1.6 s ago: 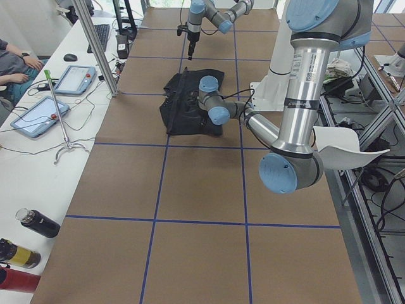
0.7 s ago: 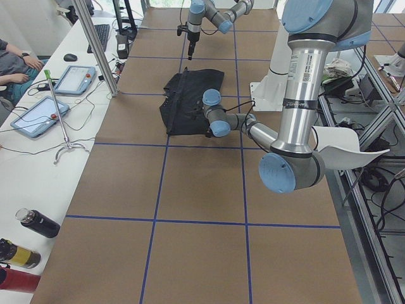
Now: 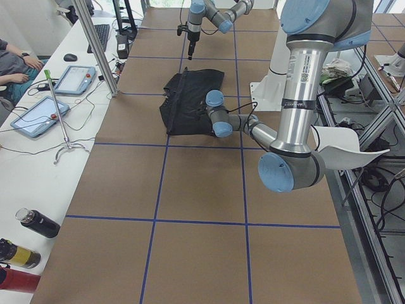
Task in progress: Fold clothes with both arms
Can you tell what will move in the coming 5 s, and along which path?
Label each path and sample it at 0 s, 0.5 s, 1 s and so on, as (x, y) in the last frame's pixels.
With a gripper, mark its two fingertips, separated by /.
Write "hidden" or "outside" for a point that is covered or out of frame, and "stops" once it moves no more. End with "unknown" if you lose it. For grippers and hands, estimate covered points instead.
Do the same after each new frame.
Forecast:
black T-shirt: (193, 102) (192, 103) (191, 105) (187, 107) (178, 112) (165, 117) stops
robot's left gripper: (214, 134)/(218, 123) (215, 134)/(217, 126) (215, 133)/(215, 133) (192, 138)/(192, 137) (155, 140)/(155, 140) (129, 144)/(130, 144) (117, 146)/(125, 137) (122, 148)/(133, 136) (124, 149)/(135, 136) stops
robot's right gripper: (190, 59)/(192, 52) (190, 59)/(192, 52) (190, 59)/(192, 52) (190, 59)/(192, 52) (190, 59)/(192, 52) (190, 59)/(192, 52) (191, 61)/(193, 55) (185, 76)/(189, 69) (181, 89)/(186, 83) (185, 93)/(188, 87) (188, 95)/(191, 89)

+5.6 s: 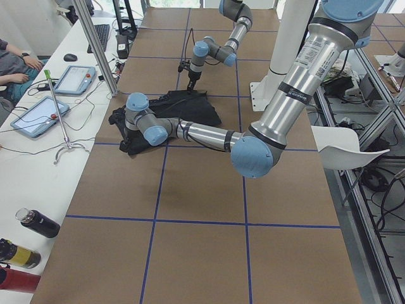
black T-shirt: (165, 117) (172, 111) (179, 107) (185, 105) (191, 103) stops
robot's right gripper: (189, 94)/(191, 90) (190, 91)/(190, 91) (194, 77)/(194, 76) (207, 78)/(207, 78) (220, 80)/(220, 79) (221, 80)/(221, 78) (205, 80)/(207, 73) (195, 91)/(197, 80) stops

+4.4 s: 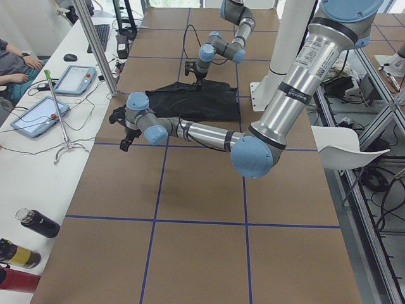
robot's right gripper: (197, 90)/(197, 78) (197, 90)/(197, 79) (196, 91)/(197, 79) (197, 89)/(196, 77) (199, 82)/(198, 70) (200, 80)/(199, 68) (209, 84)/(207, 73) (226, 87)/(222, 77) (230, 87)/(227, 83) (231, 88)/(228, 84) (230, 87)/(230, 87)

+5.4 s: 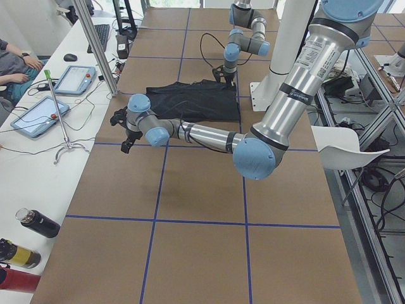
robot's right gripper: (228, 86)/(228, 86) (229, 80)/(229, 80) (235, 79)/(235, 79) (226, 80)/(223, 73) (214, 87)/(212, 77) (214, 85)/(212, 74) (217, 85)/(214, 74) (219, 85)/(216, 74) (217, 83)/(214, 72) (215, 76)/(211, 65) (208, 78)/(205, 67)

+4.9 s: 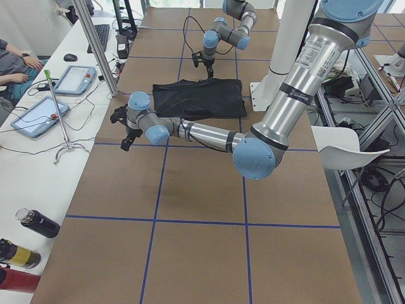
robot's left gripper: (127, 149)/(138, 137) (127, 149)/(138, 137) (127, 149)/(138, 136) (127, 148)/(138, 136) (127, 148)/(138, 136) (127, 148)/(138, 136) (138, 144)/(147, 130) (182, 129)/(185, 114) (218, 115)/(217, 100) (236, 114)/(231, 100) (238, 118)/(232, 105)
robot's right gripper: (209, 77)/(206, 66) (203, 87)/(200, 76) (203, 87)/(200, 75) (203, 85)/(199, 74) (199, 78)/(195, 67) (196, 73)/(192, 62) (197, 70)/(194, 60) (208, 67)/(207, 58) (213, 68)/(212, 60) stops

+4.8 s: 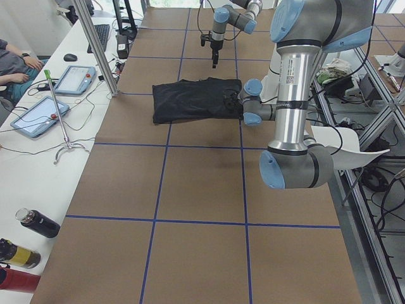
robot's left gripper: (238, 116)/(232, 103) (240, 119)/(234, 107) (243, 119)/(238, 109) (243, 116)/(240, 109) stops
robot's right gripper: (214, 68)/(213, 60) (214, 68)/(213, 60) (214, 68)/(213, 60) (214, 68)/(213, 60) (214, 68)/(213, 60) (218, 71)/(218, 63) (222, 79)/(223, 72) (223, 82)/(224, 75) (223, 83)/(224, 77) stops

